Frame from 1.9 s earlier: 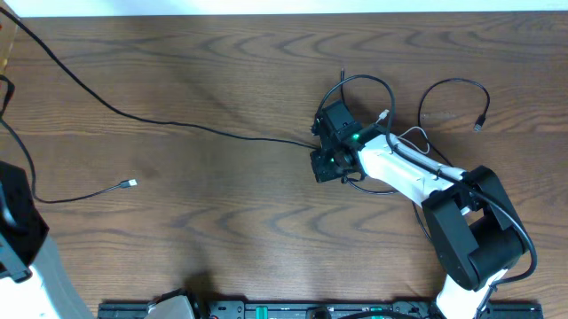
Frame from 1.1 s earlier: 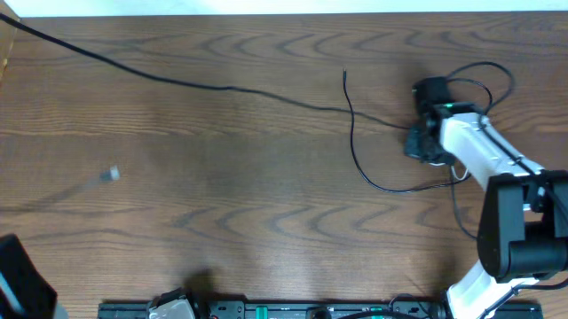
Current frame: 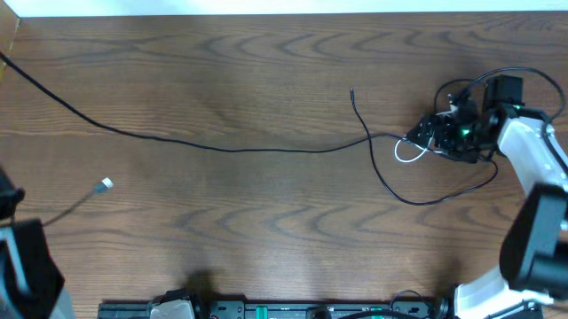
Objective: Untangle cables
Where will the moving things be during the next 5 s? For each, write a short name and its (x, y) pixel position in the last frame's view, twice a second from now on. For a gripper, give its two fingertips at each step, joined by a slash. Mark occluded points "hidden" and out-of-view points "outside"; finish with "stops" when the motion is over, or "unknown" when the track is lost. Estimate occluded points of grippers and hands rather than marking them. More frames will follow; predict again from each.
long black cable: (209, 147) (209, 140) (200, 143) (225, 130) (244, 125) (249, 127) (255, 128) (260, 128) (265, 128) (257, 122) (274, 113)
robot's left gripper: outside outside outside outside outside outside outside (182, 1)/(183, 0) (186, 4)/(186, 3) (110, 13)/(112, 11) (91, 60)/(107, 43)
robot's right gripper: (410, 136)/(442, 148) (405, 117)/(439, 121) (258, 116)/(283, 83) (193, 146)/(217, 104) (181, 149)/(203, 109) (184, 132)/(196, 112) (184, 128)/(195, 112) (186, 118)/(195, 106) (190, 108)/(190, 108) (233, 93)/(233, 93) (331, 8)/(331, 8)

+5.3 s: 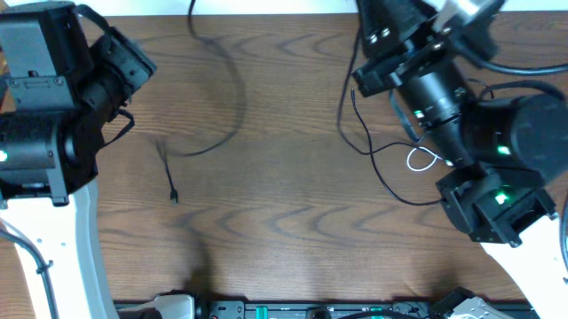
long black cable: (293, 111) (297, 102) (292, 107) (287, 111) (283, 115) (286, 113) (288, 111) (288, 111) (288, 111) (281, 100) (274, 89)
white cable: (443, 145) hidden hidden hidden (447, 135) (449, 134) (451, 134) (451, 134) (451, 134) (442, 125) (434, 116)
robot's left gripper: (115, 72)/(145, 46) (182, 63)/(214, 54) (178, 90)/(210, 80) (178, 95)/(211, 86) (234, 102)/(265, 97) (315, 116)/(339, 124) (340, 121)/(355, 141) (346, 111)/(357, 129) (343, 120)/(353, 135) (348, 128)/(349, 129) (353, 99)/(354, 101)
robot's right gripper: outside outside outside outside outside (476, 40)/(537, 49) (505, 44)/(566, 58) stops

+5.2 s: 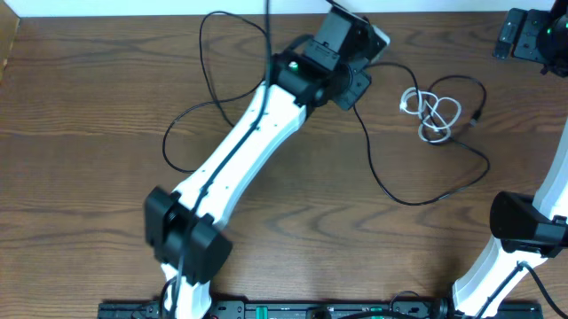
long black cable: (271, 84) (279, 84) (284, 86) (284, 89) (282, 89) (275, 89) (274, 89) (270, 89) (248, 91) (219, 97) (240, 98)
short black cable: (437, 144) (429, 143) (408, 147) (384, 162) (381, 173) (380, 175) (380, 175) (380, 175) (370, 171) (346, 164) (348, 167)
white cable: (430, 113) (425, 96) (397, 92) (362, 100) (353, 100) (334, 100) (331, 97) (329, 99) (306, 102) (258, 93) (293, 101)
robot's left gripper: (355, 75)/(356, 76) (368, 62)/(370, 63) (358, 14)/(360, 16) (355, 21)/(357, 22) (345, 16)/(347, 17) (315, 8)/(317, 8) (315, 8)/(317, 8) (315, 9)/(317, 9) outside (205, 5)/(207, 4) (286, 24)/(288, 23)
robot's right gripper: (505, 44)/(566, 58) (505, 44)/(566, 58) (505, 44)/(566, 58) (504, 40)/(566, 54) (404, 53)/(442, 52) (357, 81)/(382, 70) (341, 79)/(353, 68) (347, 75)/(347, 75) (368, 99)/(368, 99) (376, 117)/(376, 117) (304, 110)/(326, 104)

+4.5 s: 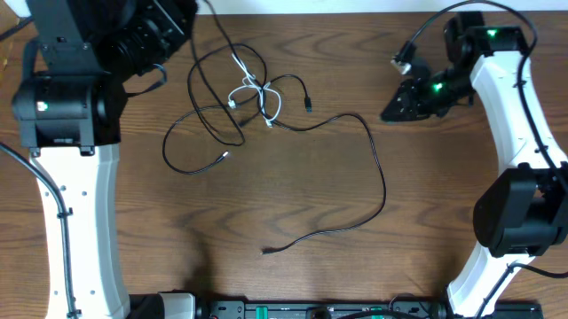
long black cable: (217, 97) (239, 98) (244, 99) (244, 99) (244, 99) (226, 93) (201, 92) (176, 120) (164, 159) stops
short black cable: (346, 164) (348, 167) (348, 167) (348, 167) (348, 167) (372, 165) (401, 163) (413, 159) stops
white cable: (255, 92) (292, 101) (306, 110) (305, 115) (302, 114) (343, 102) (390, 92) (405, 99) (393, 100) (393, 100) hidden
robot's left gripper: (200, 6)/(202, 4) (285, 23)/(287, 23) (287, 24)/(288, 24) (287, 24)/(288, 24) (289, 25)/(290, 25) (236, 3)/(237, 2) (96, 14)/(97, 12) (75, 23)/(75, 21) (112, 43)/(112, 40) (147, 94)/(170, 77) (175, 127)/(208, 113)
robot's right gripper: (381, 117)/(381, 117) (305, 111)/(326, 105) (328, 99)/(354, 99) (318, 123)/(345, 116) (296, 115)/(320, 111) (340, 118)/(340, 118) (429, 104)/(429, 104) (420, 104)/(422, 105) (364, 114)/(396, 120) (372, 92)/(408, 94) (353, 110)/(388, 111)

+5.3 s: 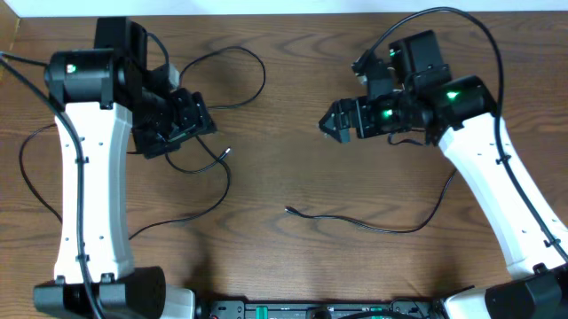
long black cable: (164, 159) (164, 159) (164, 159) (164, 159) (164, 159) (164, 159) (163, 159) (167, 135) (191, 97) (200, 102) (186, 106)
robot's left gripper: (183, 143)/(217, 129) (132, 173)/(170, 144) (168, 170)/(204, 159) (215, 173)/(237, 170) (221, 166)/(238, 162) (222, 170)/(232, 168) (223, 167)/(225, 167) (223, 124)/(225, 124) outside outside outside
robot's right gripper: (322, 124)/(359, 118) (313, 124)/(351, 117) (313, 121)/(351, 114) (314, 121)/(353, 113) (314, 118)/(353, 110) (313, 116)/(353, 108) (313, 114)/(352, 106) (313, 113)/(352, 105) (316, 111)/(356, 103) (321, 115)/(362, 107) (322, 115)/(364, 108)

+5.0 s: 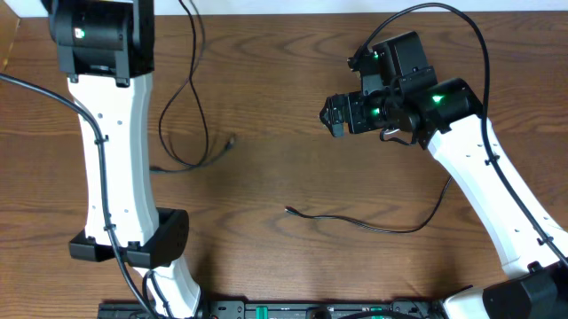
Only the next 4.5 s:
long black cable: (186, 106) (173, 109) (147, 109) (130, 101) (123, 96) (122, 96) (122, 96) (122, 96) (122, 88) (127, 80)
robot's left gripper: outside outside outside outside/(26, 11) (83, 79)/(113, 48) (158, 121)/(190, 109) (180, 135)/(204, 129) (196, 136)/(204, 134) (214, 108)/(215, 107) (223, 33)/(241, 11)
robot's right gripper: (322, 115)/(364, 108) (323, 118)/(365, 111) (324, 121)/(366, 114) (324, 120)/(366, 114) (324, 119)/(366, 114) (325, 123)/(367, 117) (324, 125)/(366, 119) (324, 124)/(366, 119) (325, 126)/(366, 121) (326, 130)/(368, 125)

